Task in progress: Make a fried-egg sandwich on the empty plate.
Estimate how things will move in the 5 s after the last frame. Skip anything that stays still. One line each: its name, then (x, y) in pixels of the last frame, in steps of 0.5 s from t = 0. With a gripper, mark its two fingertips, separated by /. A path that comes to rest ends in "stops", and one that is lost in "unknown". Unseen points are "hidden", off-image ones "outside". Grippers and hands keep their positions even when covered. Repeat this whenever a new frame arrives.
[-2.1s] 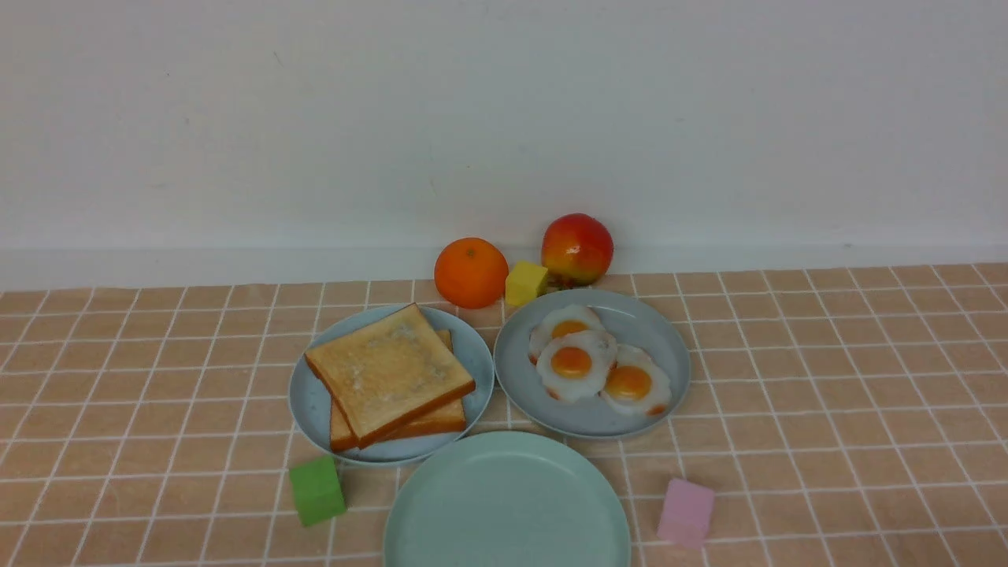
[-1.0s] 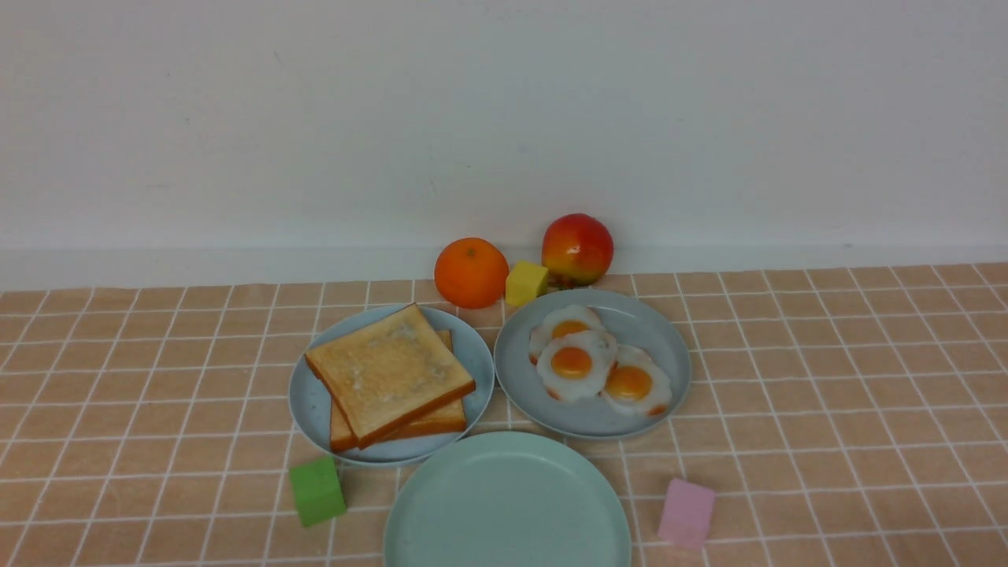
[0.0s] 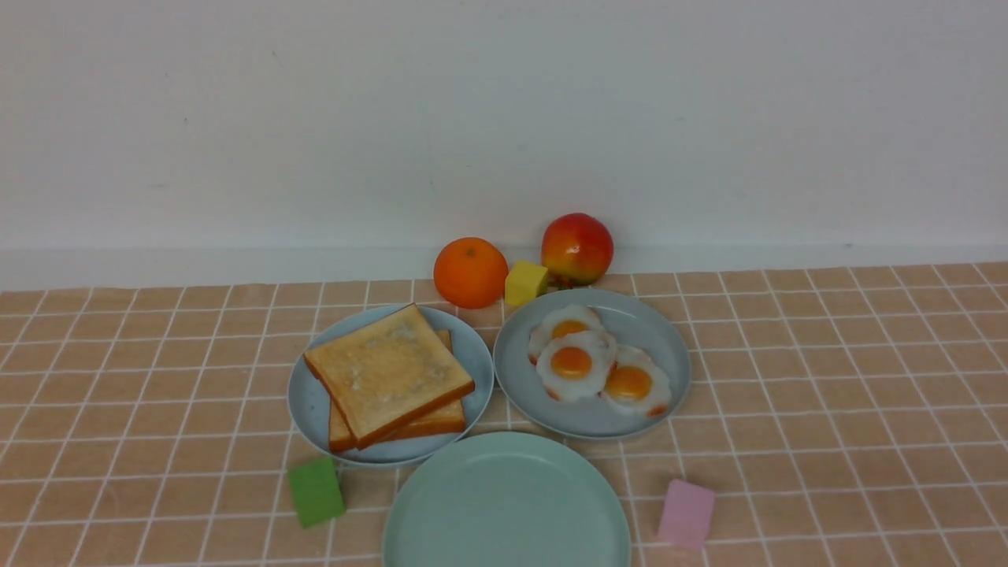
toast slice: (389, 373) (389, 373) (389, 373) (389, 373) (389, 373) (390, 342) (425, 381) (481, 481) (504, 521) stops
robot's left gripper: outside outside (136, 357)/(167, 329) (306, 375)/(331, 355) (316, 396)/(344, 373) (332, 370)/(333, 369) (400, 366)/(402, 365) (439, 507)/(451, 503) (390, 408)/(444, 393) (367, 393)/(374, 396) (430, 456)/(430, 456)
robot's right gripper: outside outside outside (770, 452)/(801, 448) (771, 456)/(801, 452) (774, 471)/(805, 467) (776, 478)/(807, 474) (776, 477)/(806, 473) (752, 351)/(789, 346) (616, 280)/(650, 280) (601, 310)/(632, 313)

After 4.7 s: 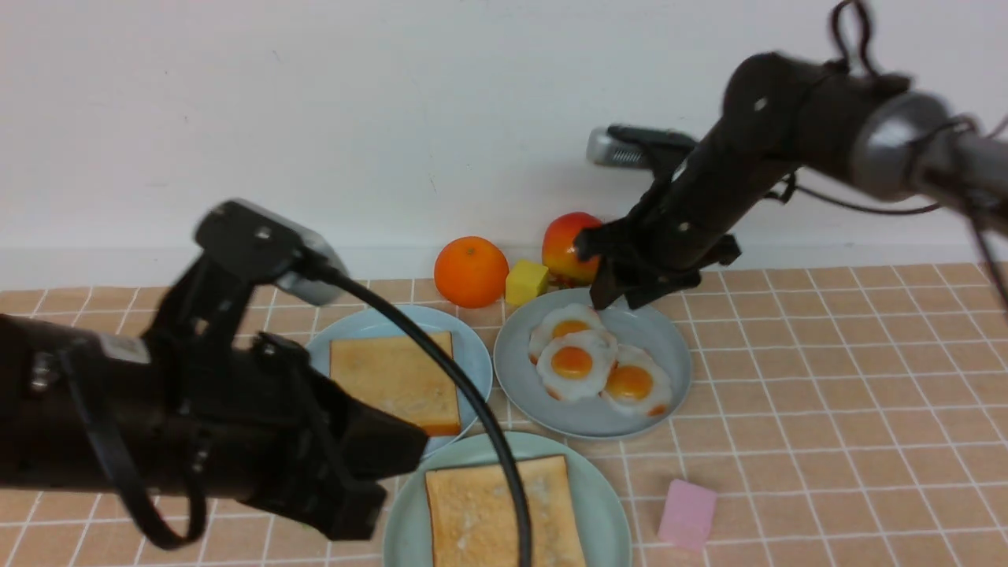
fried egg: (575, 364) (575, 364) (574, 367) (573, 371) (573, 372) (568, 379) (563, 386) (561, 388) (561, 389) (558, 391) (555, 374)
robot's left gripper: (412, 447)/(412, 447) (430, 450)/(430, 450) (430, 446)/(430, 446) (431, 448)/(431, 448) (431, 450)/(431, 450) (432, 456)/(434, 457) (432, 461)/(435, 463) stops
robot's right gripper: (595, 302)/(628, 302) (601, 331)/(631, 335) (606, 346)/(612, 347) (612, 313)/(612, 313) (600, 326)/(620, 330) (579, 343)/(604, 346) (593, 350)/(594, 350) (592, 335)/(592, 335) (584, 357)/(610, 357) (575, 374)/(601, 375) (580, 367)/(585, 368)

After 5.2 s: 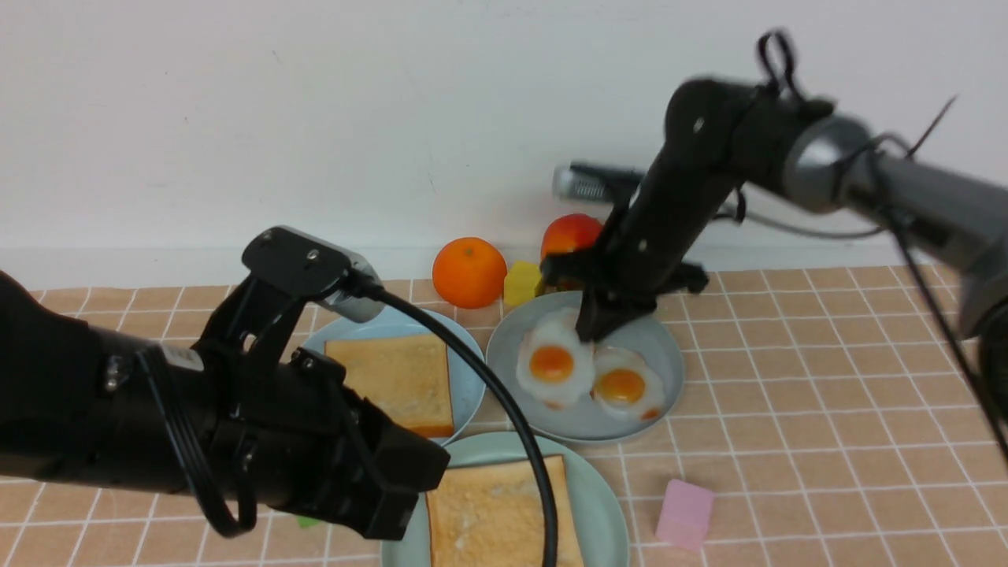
toast slice: (386, 391) (386, 391) (386, 391) (386, 391) (386, 391) (386, 388) (406, 380) (491, 417) (512, 507) stops
fried egg: (556, 362) (542, 425) (505, 499) (498, 515) (498, 518) (498, 520) (498, 520) (498, 520) hidden hidden hidden
robot's left gripper: (429, 462)/(439, 469) (429, 462)/(440, 470) (428, 461)/(441, 470) (390, 396)/(414, 400) (278, 371)/(315, 358) (322, 404)/(353, 394) (339, 330)/(341, 330) (425, 443)/(428, 442) (444, 525)/(449, 523) (426, 537)/(472, 521) (335, 555)/(364, 557)
robot's right gripper: (584, 336)/(589, 337) (572, 381)/(578, 381) (526, 479)/(532, 478) (538, 403)/(577, 396) (648, 369)/(688, 353) (729, 480)/(766, 457) (730, 477)/(767, 454) (723, 463)/(760, 441) (728, 472)/(765, 450) (833, 410)/(836, 408) outside

